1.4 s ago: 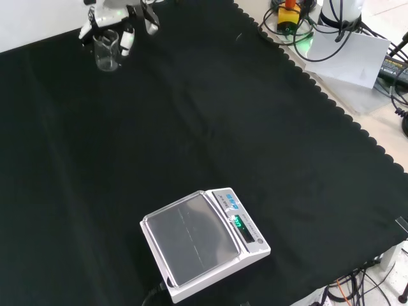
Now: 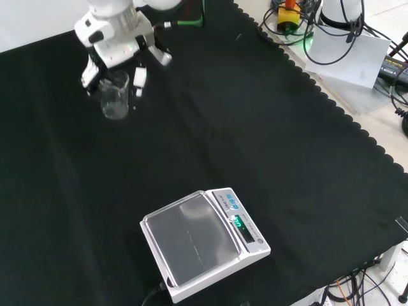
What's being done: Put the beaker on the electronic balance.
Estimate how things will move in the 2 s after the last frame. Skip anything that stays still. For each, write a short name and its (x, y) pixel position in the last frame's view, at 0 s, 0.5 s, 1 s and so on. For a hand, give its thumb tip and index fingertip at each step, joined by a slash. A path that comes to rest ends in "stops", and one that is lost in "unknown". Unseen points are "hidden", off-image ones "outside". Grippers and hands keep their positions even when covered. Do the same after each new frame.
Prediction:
clear glass beaker: (114, 95) (147, 161) (180, 208) (197, 213) (198, 212)
white robot hand: (135, 105)/(94, 95) (168, 164)/(129, 167) (201, 207)/(164, 219) (217, 210)/(181, 226) (219, 208)/(182, 226)

